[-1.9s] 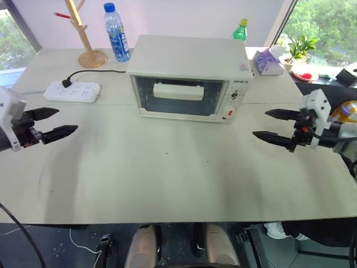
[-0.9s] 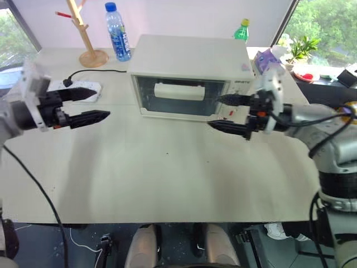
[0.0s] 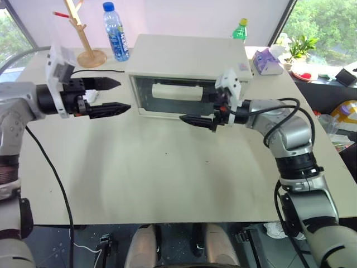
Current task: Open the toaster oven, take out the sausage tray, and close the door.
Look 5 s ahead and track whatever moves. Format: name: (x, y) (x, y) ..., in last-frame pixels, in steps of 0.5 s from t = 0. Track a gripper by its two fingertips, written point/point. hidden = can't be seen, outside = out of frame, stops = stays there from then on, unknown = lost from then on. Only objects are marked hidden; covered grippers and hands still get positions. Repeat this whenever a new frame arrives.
glass oven door with white handle: (177, 98) (173, 109) (176, 112) (178, 114) (177, 122) (176, 130) (175, 137) stops
left gripper: (121, 84)/(132, 106) (133, 73)/(142, 90) (144, 86)/(150, 96) (156, 99)/(158, 102) (149, 100)/(153, 107) (140, 99)/(148, 112) (132, 98)/(142, 116) (133, 102)/(143, 120) (133, 101)/(143, 119) (132, 100)/(142, 117) (134, 96)/(144, 114)
right gripper: (192, 97)/(179, 117) (187, 116)/(173, 137) (198, 123)/(184, 143) (209, 131)/(195, 149) (215, 128)/(203, 151) (207, 115)/(194, 138) (199, 102)/(186, 126) (183, 97)/(176, 113) (173, 92)/(172, 104) (173, 88)/(173, 97) (174, 90)/(173, 94)

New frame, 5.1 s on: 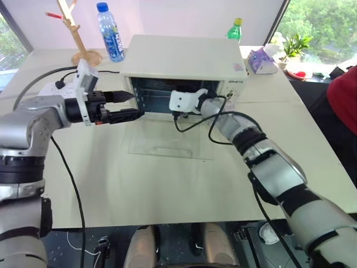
white toaster oven: (184, 77) (185, 79) (188, 80) (190, 81) (187, 79) stops
glass oven door with white handle: (173, 137) (175, 141) (178, 143) (180, 143) (176, 139) stops
metal baking tray: (177, 83) (176, 96) (178, 106) (180, 112) (178, 110) (180, 117) (181, 120) (170, 126) (167, 128) (166, 128) (157, 130)
red sausage: hidden (167, 87) (169, 99) (170, 105) (169, 104) (169, 108) (168, 109) (156, 117) (153, 120) (155, 122) (145, 125)
left gripper: (134, 95)/(145, 113) (139, 92)/(148, 108) (135, 96)/(142, 111) (132, 97)/(138, 111) (141, 88)/(148, 102) (141, 89)/(148, 100) (116, 119)/(119, 120) (145, 131)/(143, 133) (158, 132)/(154, 135) (156, 136)/(153, 140) (147, 139)/(145, 142)
right gripper: (174, 90)/(173, 93) (176, 101)/(177, 104) (181, 115)/(182, 118) (184, 121)/(185, 125) (183, 120)/(184, 123) (185, 126)/(186, 130) (189, 129)/(190, 132) (179, 133)/(180, 136) (177, 135)/(178, 138) (177, 134)/(178, 137) (192, 139)/(192, 150)

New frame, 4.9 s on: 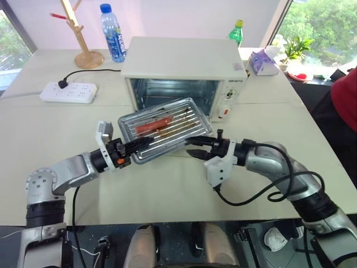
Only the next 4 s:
glass oven door with white handle: (175, 138) (175, 138) (175, 138) (175, 135) (178, 107) (179, 98) stops
metal baking tray: (165, 130) (126, 128) (86, 146) (65, 148) (67, 153) (110, 152) (160, 142) (174, 145) (175, 150)
red sausage: (153, 125) (115, 125) (80, 147) (58, 150) (60, 154) (101, 149) (150, 137) (167, 137) (173, 138)
left gripper: (154, 139)/(152, 142) (120, 140)/(119, 143) (88, 161)/(86, 165) (68, 163)/(67, 167) (68, 166)/(67, 170) (102, 163)/(101, 166) (146, 149)/(144, 151) (160, 147)/(157, 149) (157, 150)/(154, 151)
right gripper: (185, 140)/(186, 151) (221, 135)/(217, 148) (233, 130)/(223, 149) (216, 133)/(207, 151) (213, 124)/(202, 143) (228, 132)/(223, 156) (244, 138)/(236, 163) (248, 140)/(237, 164) (248, 142)/(235, 164)

